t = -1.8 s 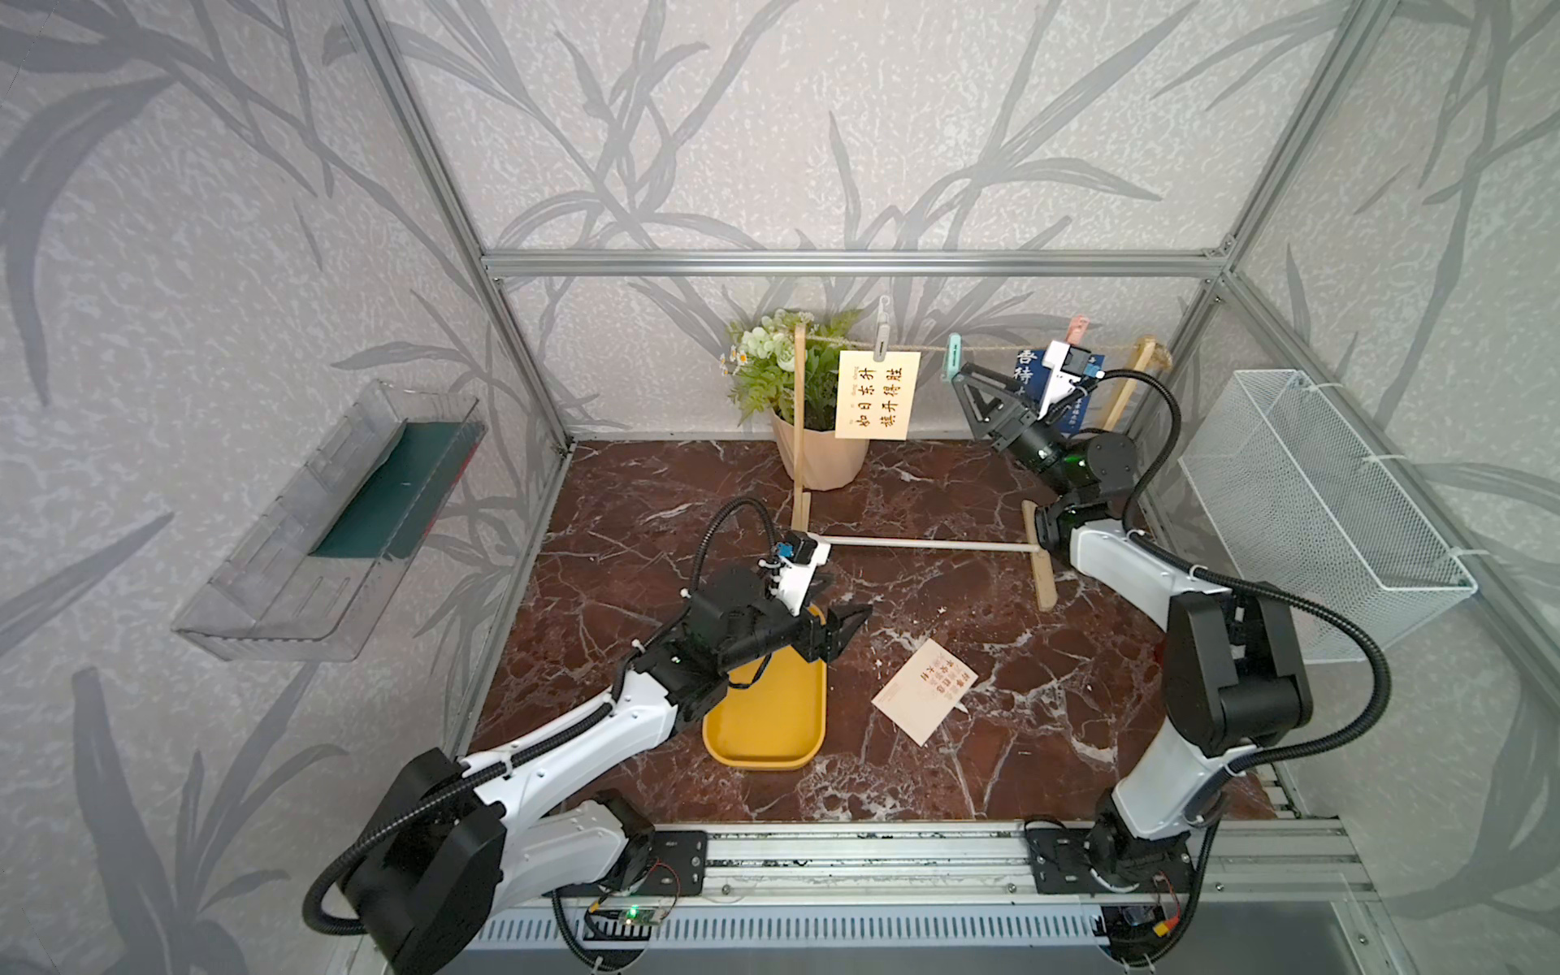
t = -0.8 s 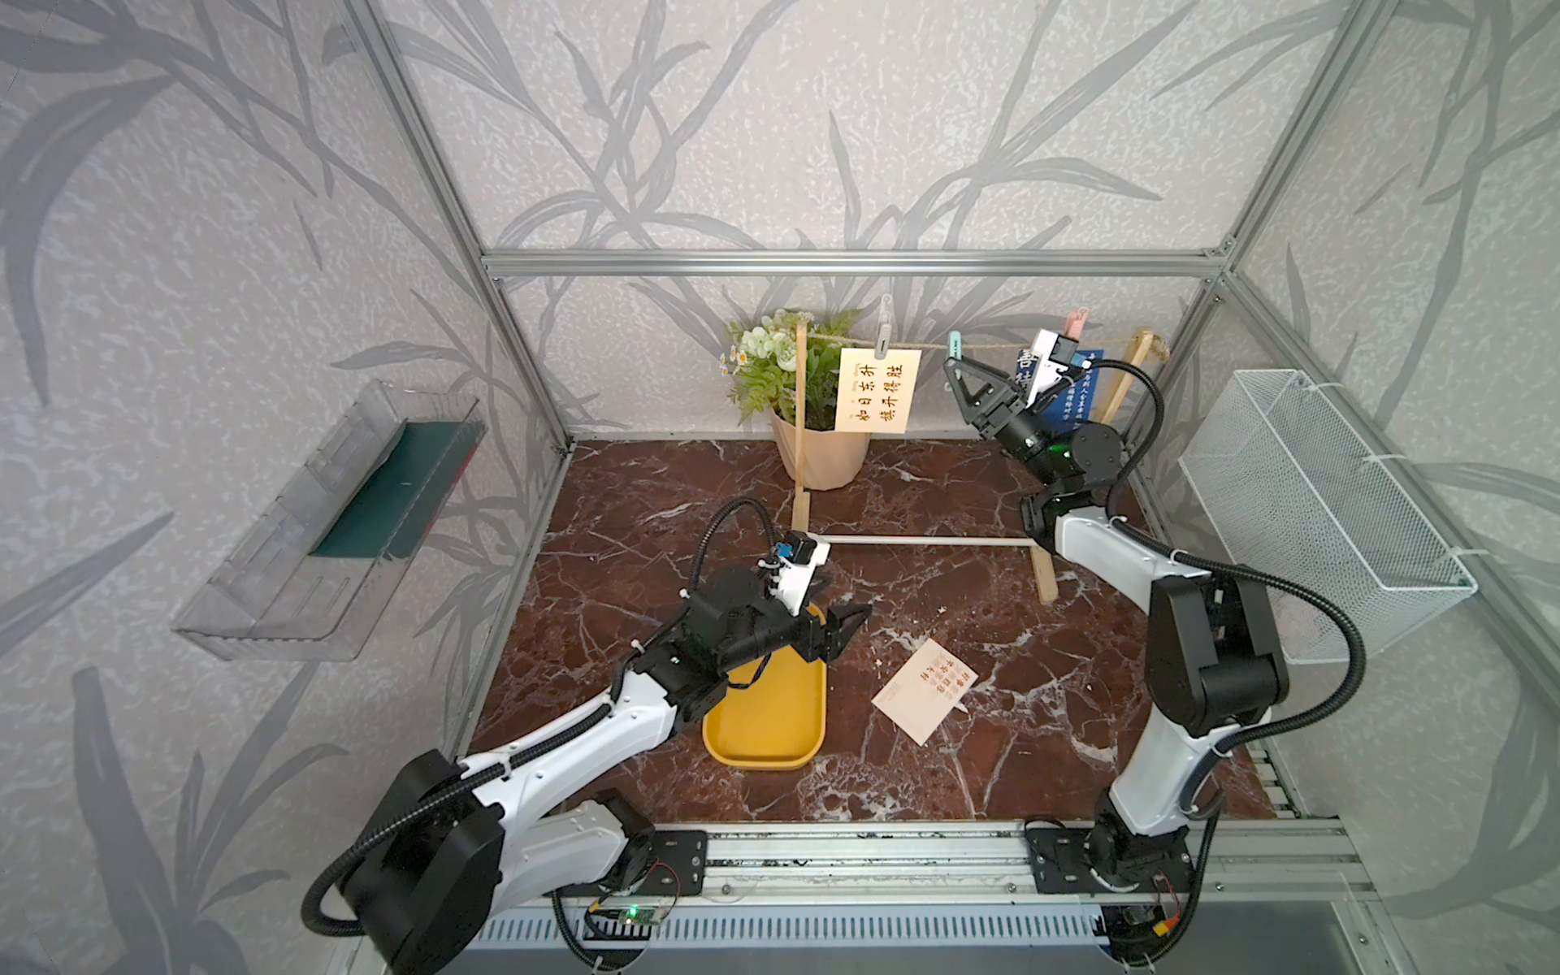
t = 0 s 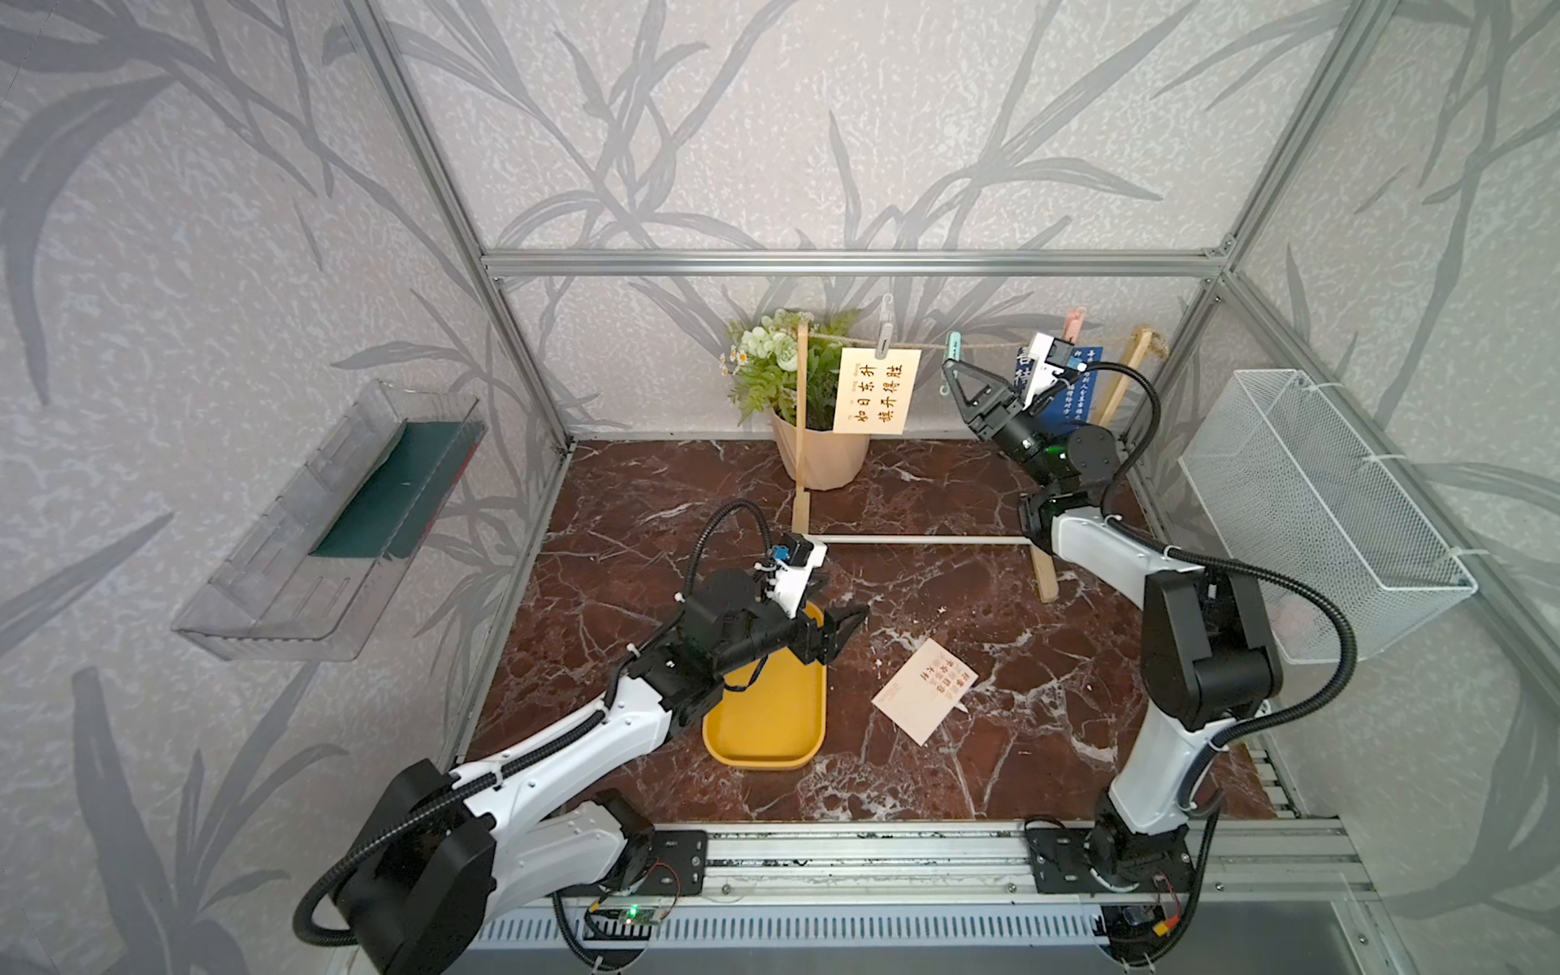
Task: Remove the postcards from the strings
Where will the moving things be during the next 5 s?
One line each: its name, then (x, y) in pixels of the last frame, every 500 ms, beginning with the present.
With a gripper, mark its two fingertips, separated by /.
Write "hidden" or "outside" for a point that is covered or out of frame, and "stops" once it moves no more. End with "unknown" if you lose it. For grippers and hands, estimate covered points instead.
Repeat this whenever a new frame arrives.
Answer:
teal clothespin: (953, 351) (948, 361) (941, 371) (936, 395) (826, 534) hidden (807, 707) stops
robot's left gripper: (830, 580)/(866, 611) (830, 580)/(866, 611) (831, 580)/(867, 611) (826, 582)/(863, 614) (732, 557)/(786, 574) (666, 530)/(727, 529) (741, 358)/(802, 382) (848, 270)/(891, 314) (836, 294)/(880, 334) (771, 357)/(825, 390) (768, 383)/(815, 402)
robot's right gripper: (948, 361)/(949, 360) (943, 373)/(945, 371) (937, 383)/(938, 381) (938, 402)/(941, 401) (821, 567)/(825, 555) (777, 707)/(785, 678) (778, 652)/(794, 604) (896, 507)/(929, 489) (904, 481)/(934, 471) stops

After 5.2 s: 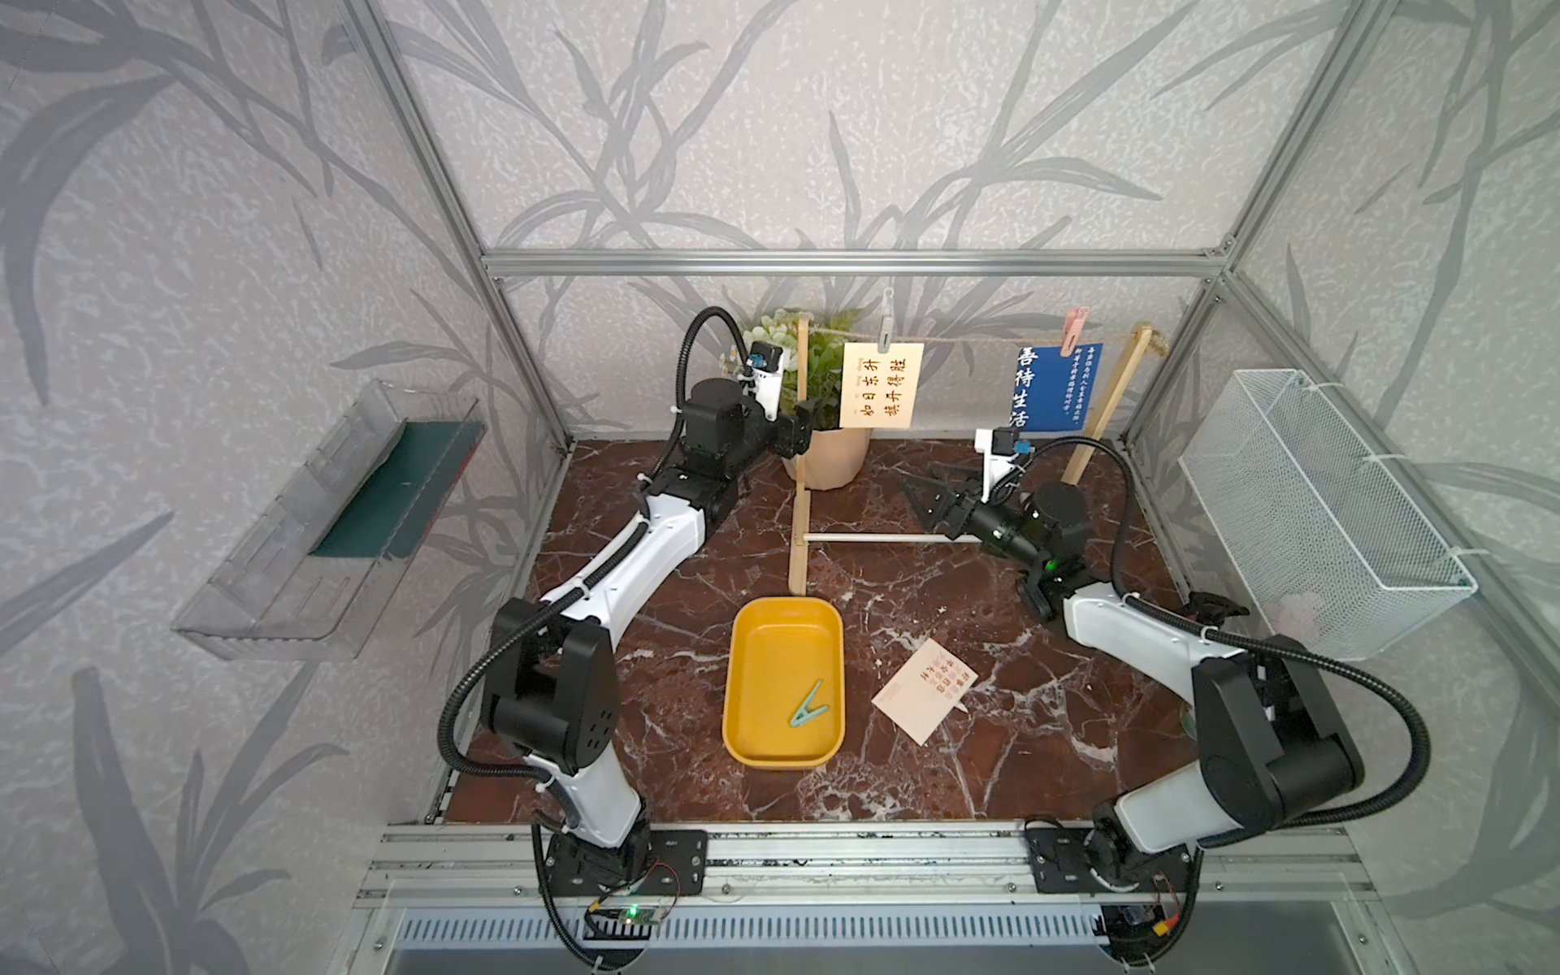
cream postcard with brown characters: (880, 385) (875, 384) (863, 387) (837, 392) stops
white clothespin: (885, 322) (879, 321) (866, 323) (839, 327) stops
wooden rack with string: (960, 453) (956, 453) (946, 453) (921, 453) stops
blue postcard: (1055, 388) (1048, 386) (1039, 387) (1010, 387) stops
pink clothespin: (1072, 332) (1067, 332) (1054, 332) (1025, 332) stops
robot's left gripper: (777, 385)/(818, 401) (788, 394)/(812, 402) (767, 394)/(792, 402) (729, 403)/(760, 411) (727, 360)/(766, 378) (803, 332)/(836, 355) (819, 309)/(852, 332) (839, 321)/(867, 344) stops
robot's right gripper: (902, 477)/(928, 466) (903, 474)/(927, 463) (895, 478)/(920, 466) (890, 481)/(916, 466) (886, 481)/(912, 465) (883, 479)/(909, 463) (884, 478)/(909, 462) (884, 477)/(909, 461) (884, 476)/(909, 459) (869, 445)/(897, 427) (852, 422)/(886, 401)

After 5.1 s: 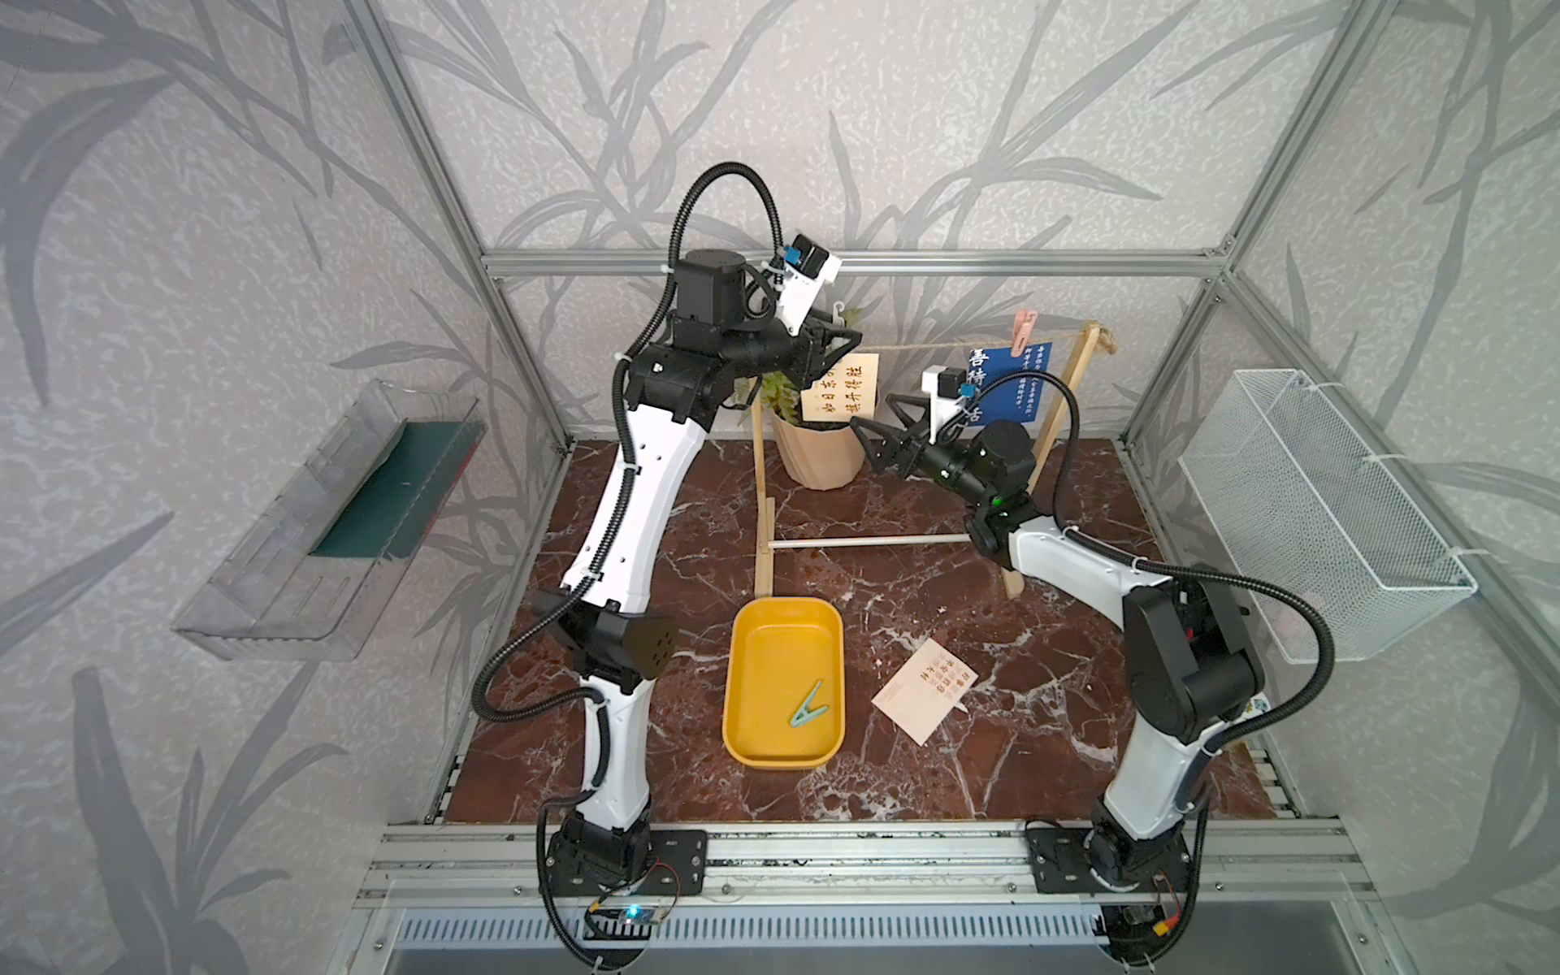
robot's left gripper: (847, 326)/(860, 338) (847, 326)/(861, 338) (847, 326)/(861, 338) (852, 326)/(859, 332) (847, 322)/(864, 340) (843, 319)/(858, 342) (839, 295)/(855, 324) (846, 304)/(860, 335) stops
robot's right gripper: (852, 419)/(887, 398) (844, 398)/(871, 374) (845, 400)/(851, 393) stops

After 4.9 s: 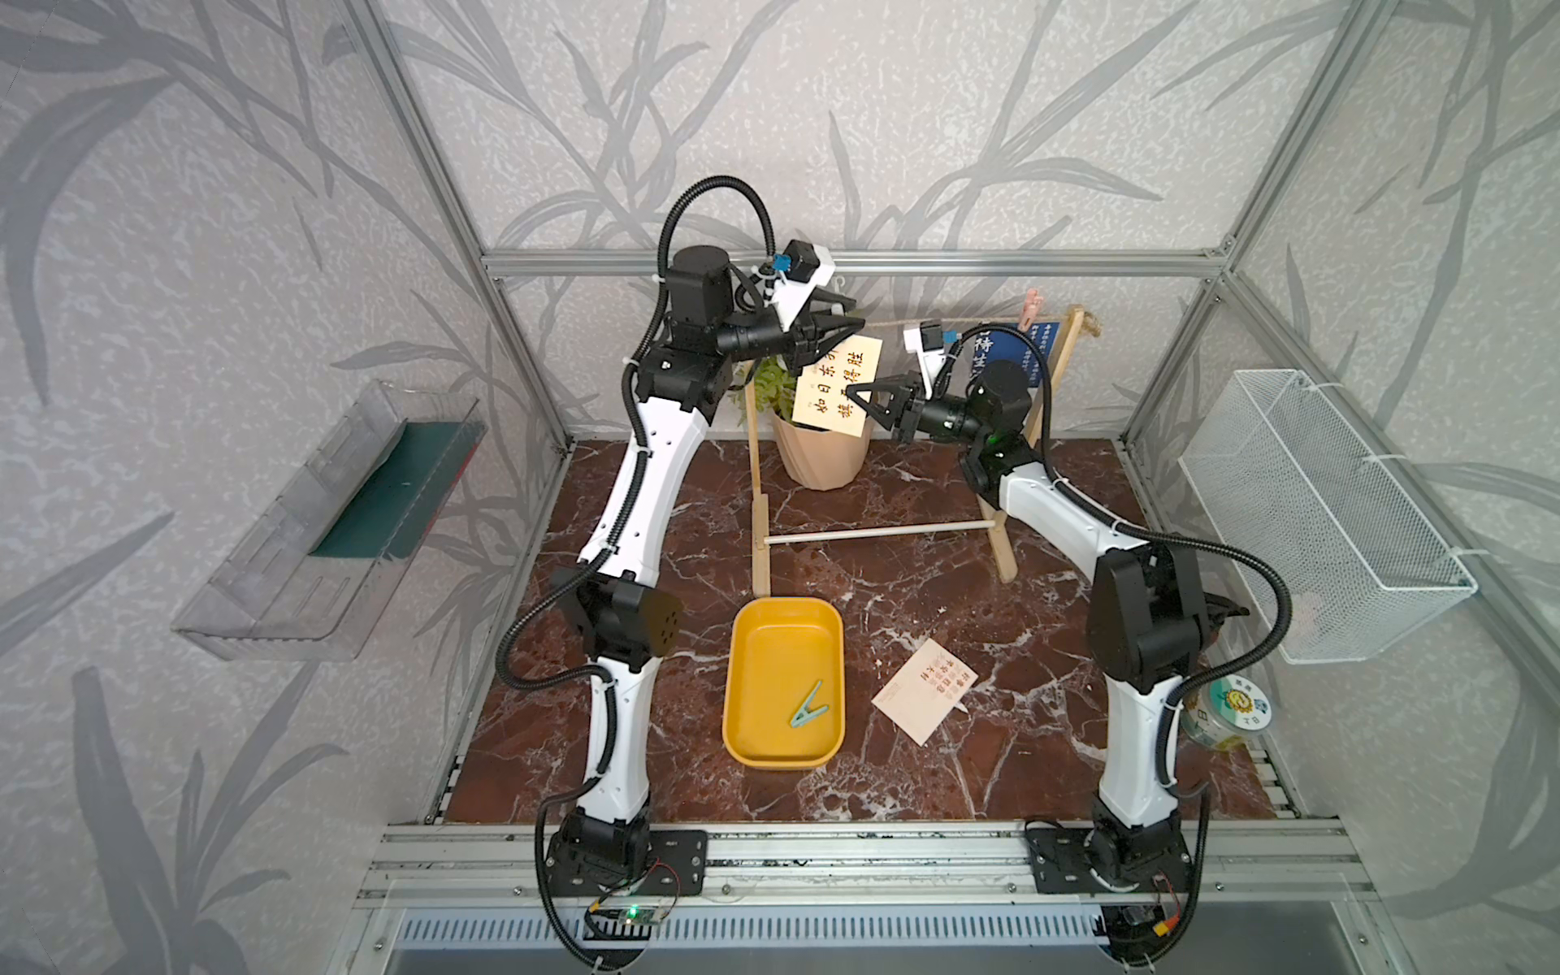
robot's left gripper: (853, 304)/(861, 321) (858, 311)/(859, 313) (858, 313)/(859, 315) (860, 316)/(861, 318) (857, 304)/(860, 311) (856, 301)/(856, 302) (856, 297)/(857, 299) (854, 281)/(855, 283) (852, 274)/(853, 276) (854, 306)/(855, 308) (848, 288)/(860, 316)

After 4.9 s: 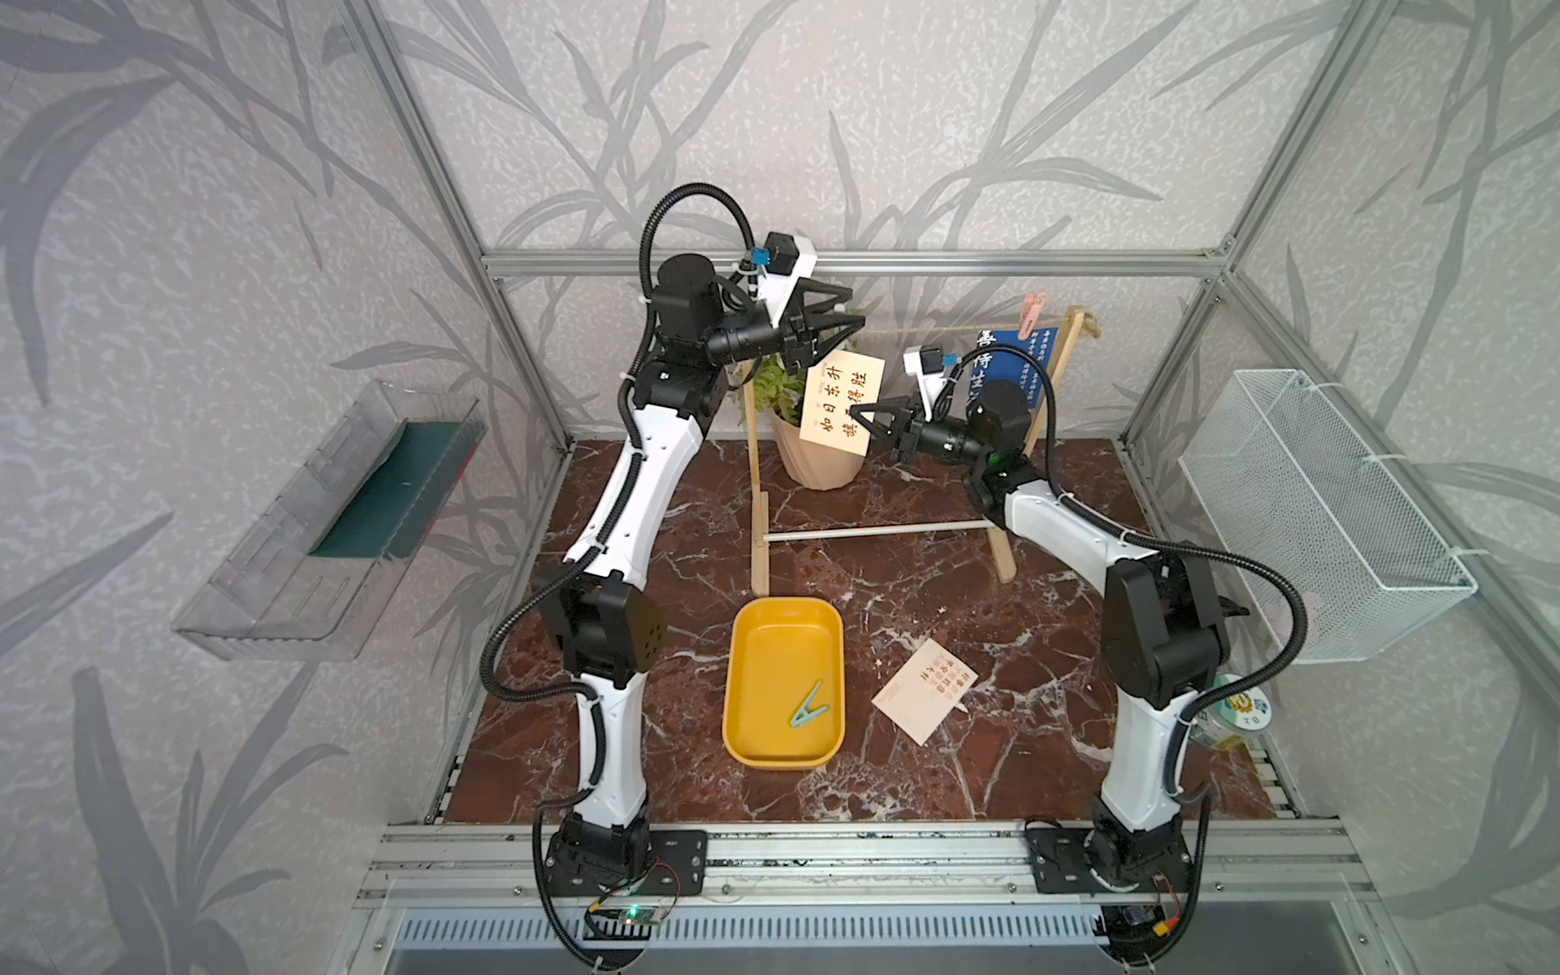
cream postcard with brown characters: (841, 402) (848, 431) (877, 507) (921, 672) (918, 682) stops
robot's left gripper: (850, 292)/(862, 319) (834, 294)/(849, 324) (805, 454)/(829, 479) (808, 458)/(841, 480) (764, 481)/(805, 497) (760, 514)/(799, 531) (754, 516)/(795, 535) (759, 520)/(799, 540) stops
robot's right gripper: (852, 408)/(853, 407) (858, 440)/(859, 438) (890, 515)/(891, 515) (929, 678)/(930, 679) (922, 617)/(961, 620) (828, 446)/(853, 425) (827, 379)/(852, 344) (815, 351)/(835, 318) (814, 340)/(824, 315) stops

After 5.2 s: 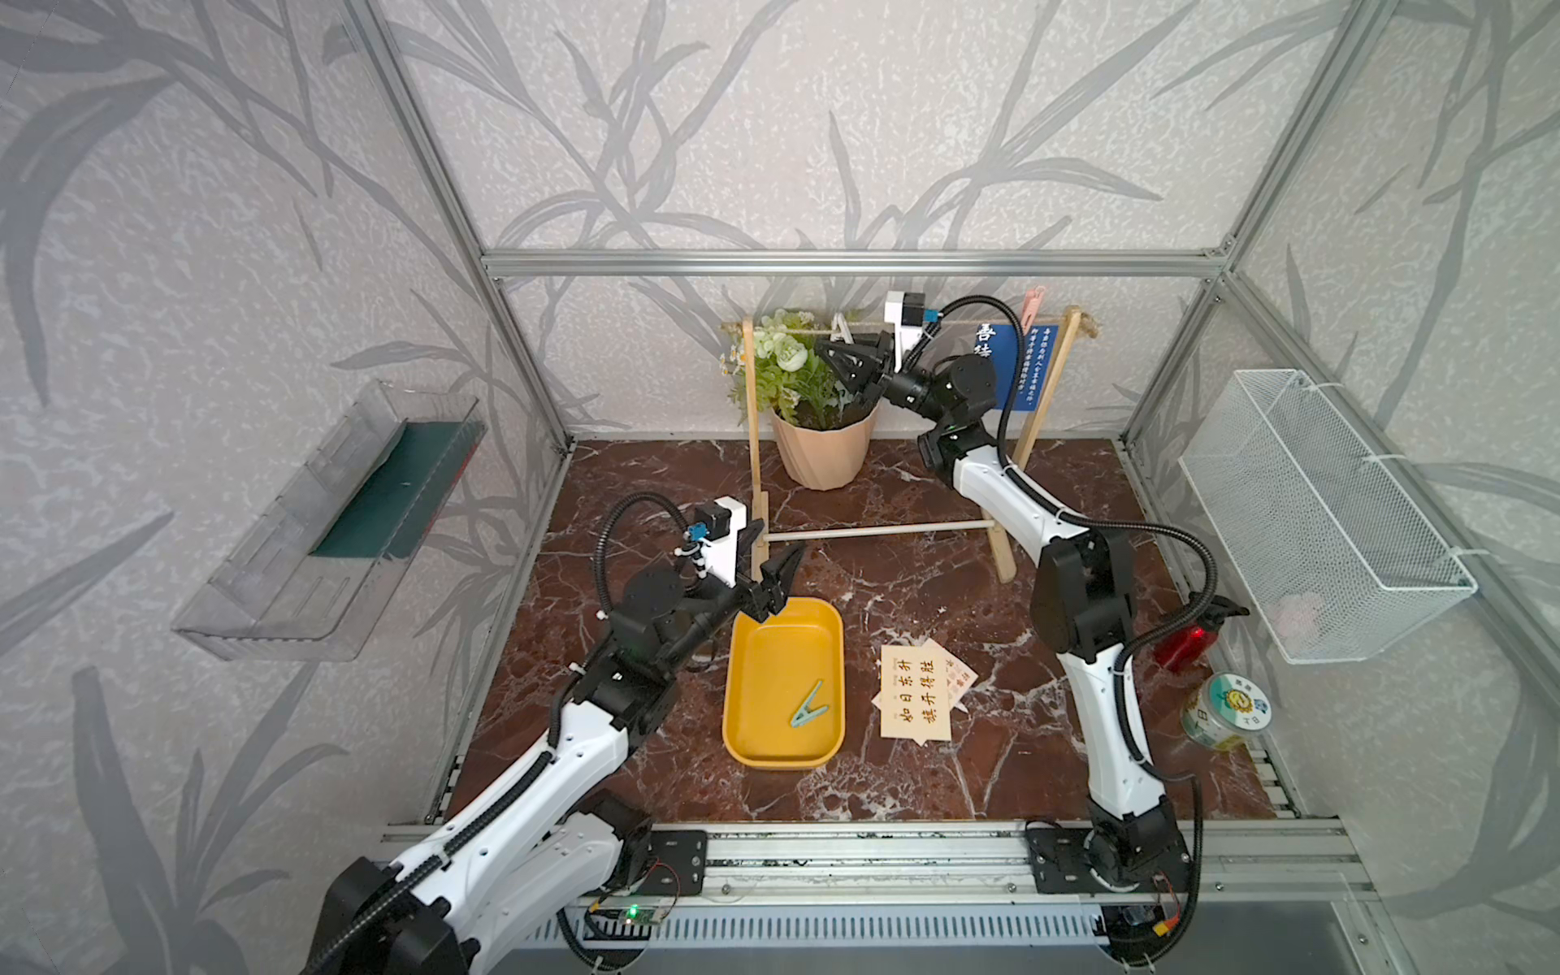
robot's right gripper: (817, 342)/(820, 336) (813, 374)/(823, 357) (827, 366)/(845, 341) (828, 357)/(844, 327) (826, 391)/(844, 365) (831, 387)/(852, 357) (830, 360)/(851, 325) (822, 360)/(835, 335) (824, 355)/(832, 338) (825, 353)/(829, 342) (820, 403)/(824, 396)

